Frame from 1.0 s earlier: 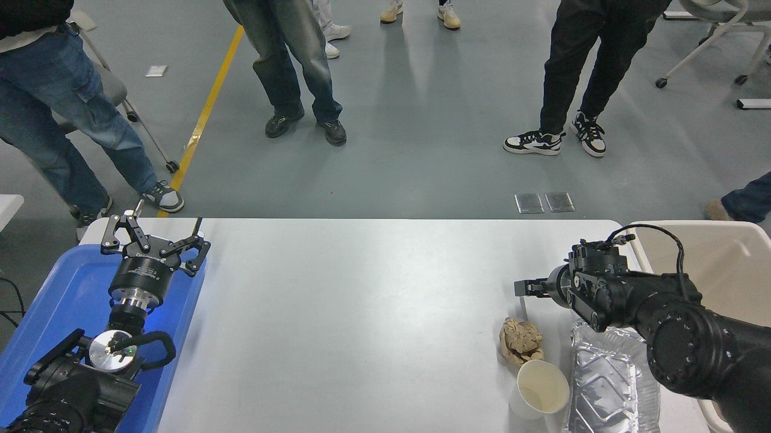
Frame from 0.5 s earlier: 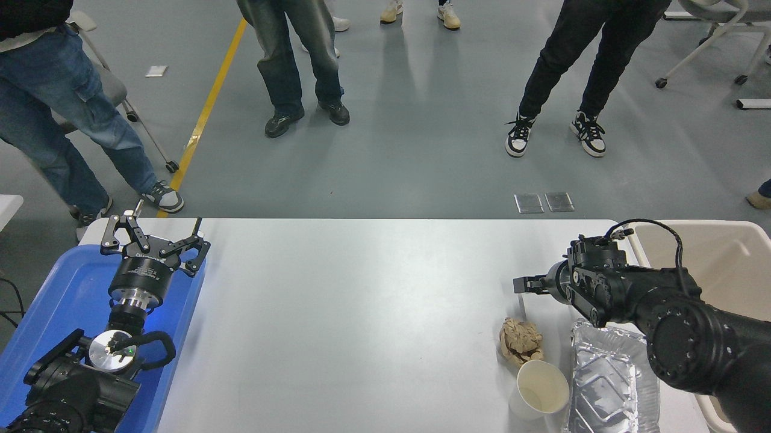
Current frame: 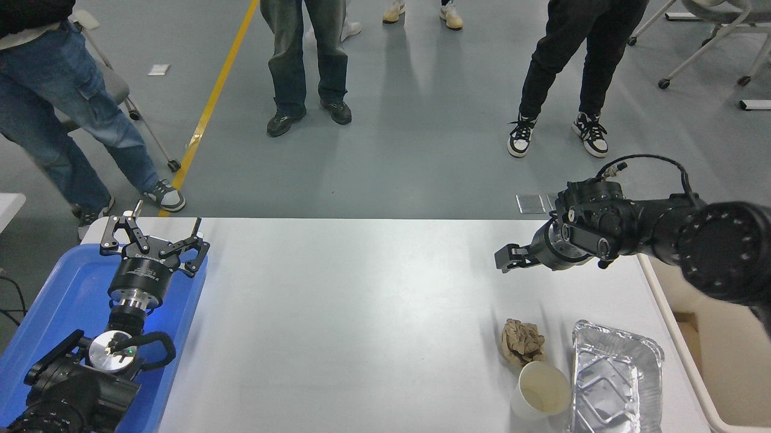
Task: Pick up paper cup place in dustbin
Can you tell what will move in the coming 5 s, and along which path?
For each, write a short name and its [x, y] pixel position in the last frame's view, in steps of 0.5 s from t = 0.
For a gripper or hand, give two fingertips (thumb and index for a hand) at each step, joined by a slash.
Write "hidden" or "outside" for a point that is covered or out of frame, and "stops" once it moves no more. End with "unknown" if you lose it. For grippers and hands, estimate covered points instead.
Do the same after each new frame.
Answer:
white paper cup: [538, 391] [538, 391] [538, 391] [538, 391] [538, 391] [538, 391] [539, 390] [554, 380] [577, 362] [615, 265] [664, 215]
bystander's hand: outside outside outside outside [69, 20]/[60, 32] [51, 18]/[60, 29] [55, 19]/[65, 26] outside outside outside outside
robot's right gripper: [509, 270]/[554, 268] [545, 257]/[602, 256] [581, 265]/[654, 269] [595, 272]/[672, 278] [571, 330]/[633, 332] [547, 375]/[601, 377] [564, 392]/[583, 392] [576, 387]/[576, 387] [596, 374]/[596, 374] [640, 276]/[640, 276] [678, 228]/[678, 228]

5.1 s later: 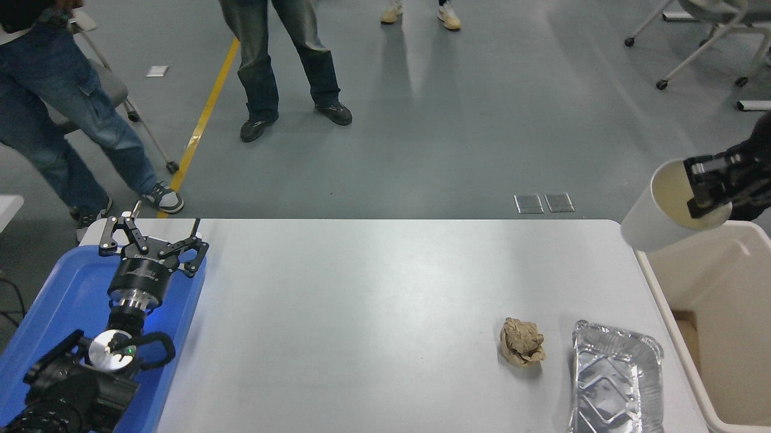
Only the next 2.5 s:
white paper cup: [673, 206] hidden hidden [727, 328] [700, 348] hidden
bystander's hand: outside [8, 8]/[2, 35] [8, 32]/[2, 55] [13, 16]/[2, 32] [12, 4]/[2, 13] outside
robot's right gripper: [699, 218]/[699, 218] outside outside [750, 320]/outside [719, 318]/outside [677, 259]/[739, 267]

